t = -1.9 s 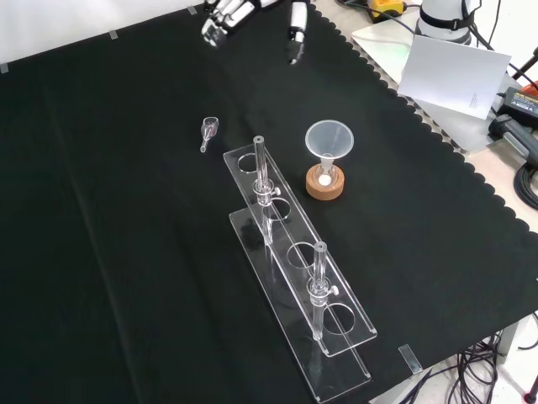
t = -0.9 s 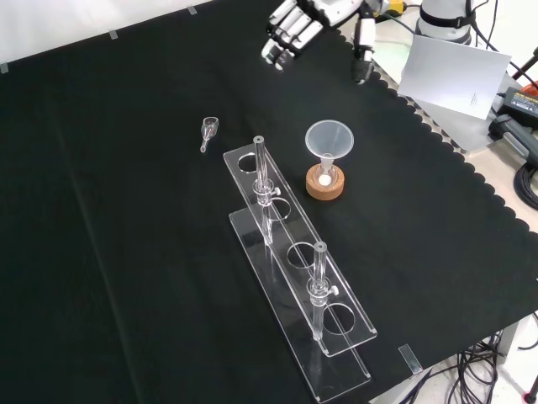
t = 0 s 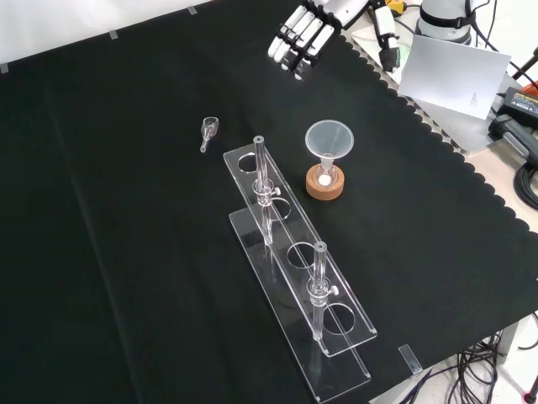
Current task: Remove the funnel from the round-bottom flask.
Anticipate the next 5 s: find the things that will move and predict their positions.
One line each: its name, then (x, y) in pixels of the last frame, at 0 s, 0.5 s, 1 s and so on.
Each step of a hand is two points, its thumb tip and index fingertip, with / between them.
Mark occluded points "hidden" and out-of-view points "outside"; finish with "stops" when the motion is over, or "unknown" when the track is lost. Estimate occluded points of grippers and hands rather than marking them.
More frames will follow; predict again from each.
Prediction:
five-fingered robot hand: (391, 70)/(302, 77) (398, 74)/(310, 84) (396, 86)/(309, 97) (393, 98)/(309, 112) (384, 114)/(306, 130) (377, 120)/(307, 144) (372, 120)/(304, 147) (370, 125)/(300, 151) (368, 129)/(295, 154) (366, 131)/(292, 154) (366, 134)/(291, 156)

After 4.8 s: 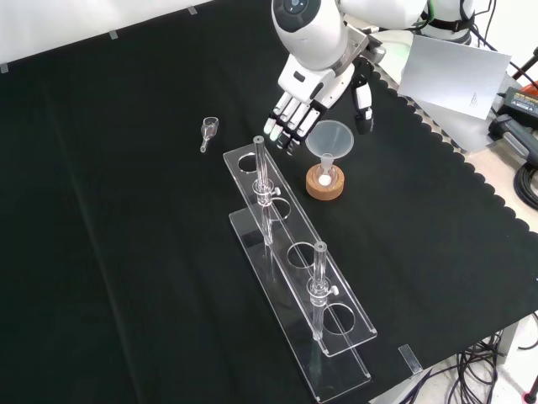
five-fingered robot hand: (365, 133)/(289, 154) (368, 135)/(293, 159) (371, 137)/(298, 163) (369, 138)/(296, 163) (369, 138)/(296, 163) (368, 139)/(296, 164) (366, 139)/(294, 164) (364, 139)/(293, 161) (362, 140)/(293, 159) (362, 140)/(294, 159) (363, 141)/(298, 158)

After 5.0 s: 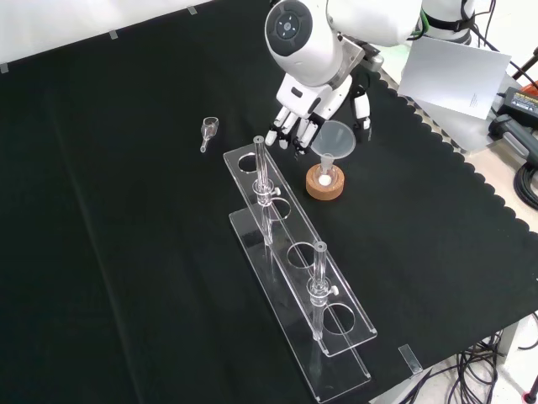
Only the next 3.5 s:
translucent plastic funnel: (331, 144) (332, 142) (334, 138) (335, 136) (335, 128) (334, 118) (334, 106) (333, 93)
five-fingered robot hand: (363, 141)/(298, 158) (365, 140)/(300, 157) (367, 136)/(300, 150) (368, 133)/(302, 148) (368, 125)/(301, 139) (367, 116)/(299, 128) (368, 104)/(298, 115) (368, 93)/(296, 103)

